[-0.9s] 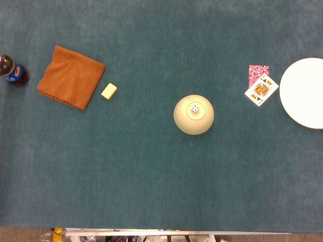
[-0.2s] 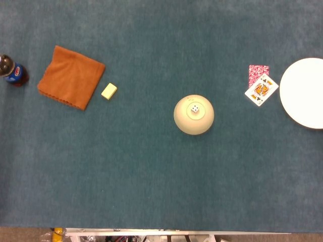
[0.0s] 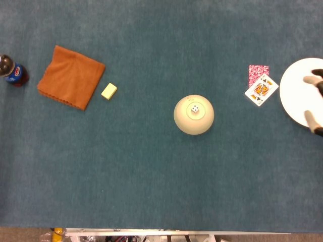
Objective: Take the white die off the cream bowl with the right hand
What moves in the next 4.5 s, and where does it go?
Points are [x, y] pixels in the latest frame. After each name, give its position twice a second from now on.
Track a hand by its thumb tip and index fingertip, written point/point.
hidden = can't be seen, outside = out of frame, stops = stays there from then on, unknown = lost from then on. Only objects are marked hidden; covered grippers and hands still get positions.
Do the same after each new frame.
white die: [195, 109] [195, 109] [195, 109] [195, 109] [195, 109] [195, 109] [195, 108] [195, 100] [176, 110] [176, 143]
right robot hand: [307, 112]/[304, 79] [243, 107]/[235, 87] [211, 112]/[203, 95] [202, 114]/[195, 98] [199, 114]/[193, 102] [198, 114]/[193, 104] [197, 112]/[194, 104] [196, 104]/[194, 96] [189, 97]/[178, 69] [220, 87]/[208, 53]

